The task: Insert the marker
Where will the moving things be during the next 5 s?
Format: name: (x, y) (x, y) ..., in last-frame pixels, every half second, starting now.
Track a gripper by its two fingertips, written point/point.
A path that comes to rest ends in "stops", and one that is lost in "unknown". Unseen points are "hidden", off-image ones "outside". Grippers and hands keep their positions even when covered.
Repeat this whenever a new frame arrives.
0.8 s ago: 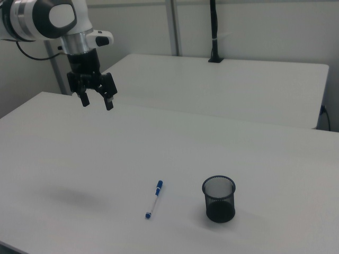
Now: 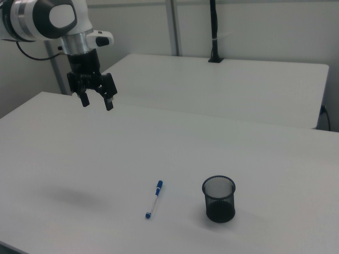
blue and white marker: (154, 199) (154, 199) (154, 199) (154, 199) (154, 200) (154, 200) (155, 200) (170, 189) (191, 173) (212, 158) (218, 166)
gripper: (110, 109)/(88, 106) (114, 109)/(92, 106) (133, 125)/(108, 122) (159, 155)/(134, 151) (168, 185)/(147, 181) (164, 191)/(157, 190) (165, 191)/(160, 190) (175, 171)/(170, 170) (199, 145)/(195, 144) (225, 137)/(220, 136) (230, 155)/(225, 154)

